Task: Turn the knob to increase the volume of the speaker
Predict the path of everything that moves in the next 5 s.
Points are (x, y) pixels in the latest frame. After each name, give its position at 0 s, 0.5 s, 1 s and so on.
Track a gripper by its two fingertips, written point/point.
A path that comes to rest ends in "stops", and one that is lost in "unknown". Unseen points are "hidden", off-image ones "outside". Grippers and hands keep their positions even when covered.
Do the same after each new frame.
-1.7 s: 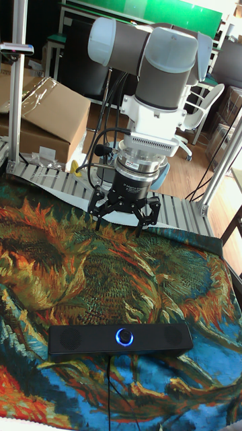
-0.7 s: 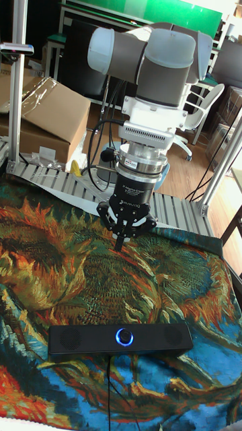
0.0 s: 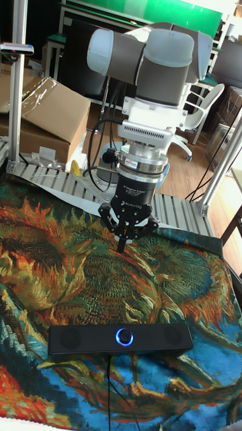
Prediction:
black two-finger gripper: (118, 252)/(121, 253) (117, 252)/(120, 252) (115, 251)/(118, 252) (113, 250)/(116, 251) (115, 251)/(118, 251) (117, 252)/(120, 252) (120, 258)/(125, 259) (125, 268)/(132, 270) (125, 283)/(135, 285) (122, 300)/(135, 302) (120, 312)/(135, 314)

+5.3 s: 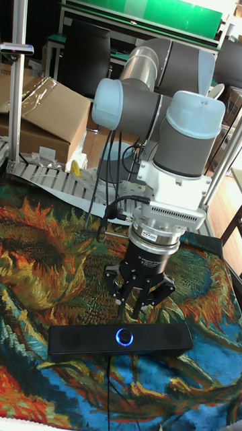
black two-finger gripper: (119, 316)/(135, 319) (119, 316)/(135, 319) (118, 316)/(134, 318) (118, 318)/(136, 320) (119, 322)/(138, 324) (119, 326)/(141, 328) (118, 328)/(139, 331) (117, 331)/(138, 333) (117, 334)/(138, 336) (116, 336)/(137, 338) (116, 337)/(136, 339)

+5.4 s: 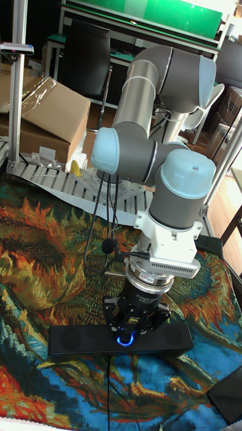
black speaker with blue-lit knob: (121, 341) (121, 341) (121, 342) (122, 342) (123, 343) (122, 342) (121, 342) (118, 341) (115, 340) stops
black two-finger gripper: (116, 338)/(135, 340) (117, 338)/(133, 340) (118, 338)/(134, 340) (120, 339)/(135, 340) (121, 339)/(135, 340) (121, 338)/(135, 338) (121, 337)/(135, 336) (120, 335)/(134, 332) (118, 331)/(132, 327) (117, 329)/(131, 325) (116, 328)/(129, 322)

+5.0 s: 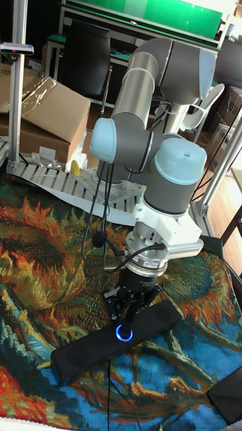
black two-finger gripper: (116, 328)/(129, 322) (117, 329)/(130, 323) (118, 331)/(131, 324) (119, 334)/(131, 327) (119, 337)/(132, 330) (120, 340)/(132, 332) (121, 339)/(129, 333) (120, 339)/(130, 334) (120, 340)/(131, 335) stops

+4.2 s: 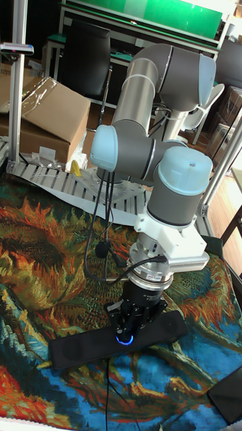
black speaker with blue-lit knob: (118, 342) (117, 342) (117, 342) (117, 341) (116, 341) (116, 340) (115, 340) (114, 339) (111, 339) (108, 339) (105, 339)
black two-finger gripper: (120, 340)/(131, 336) (120, 340)/(131, 336) (119, 340)/(130, 336) (120, 339)/(130, 335) (120, 338)/(130, 333) (120, 337)/(129, 331) (120, 336)/(128, 330) (119, 335)/(127, 329) (117, 334)/(125, 328) (114, 334)/(122, 327) (112, 333)/(119, 326)

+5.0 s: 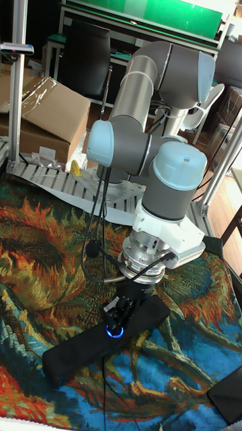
black speaker with blue-lit knob: (105, 339) (100, 338) (95, 336) (93, 336) stops
black two-finger gripper: (112, 333)/(119, 326) (105, 332)/(116, 321) (99, 330)/(113, 315) (96, 326)/(112, 312) (95, 322)/(110, 310) (92, 320)/(106, 310) (89, 317)/(103, 311) (86, 317)/(100, 309) (84, 316)/(97, 308) (82, 315)/(95, 306) (80, 313)/(93, 304)

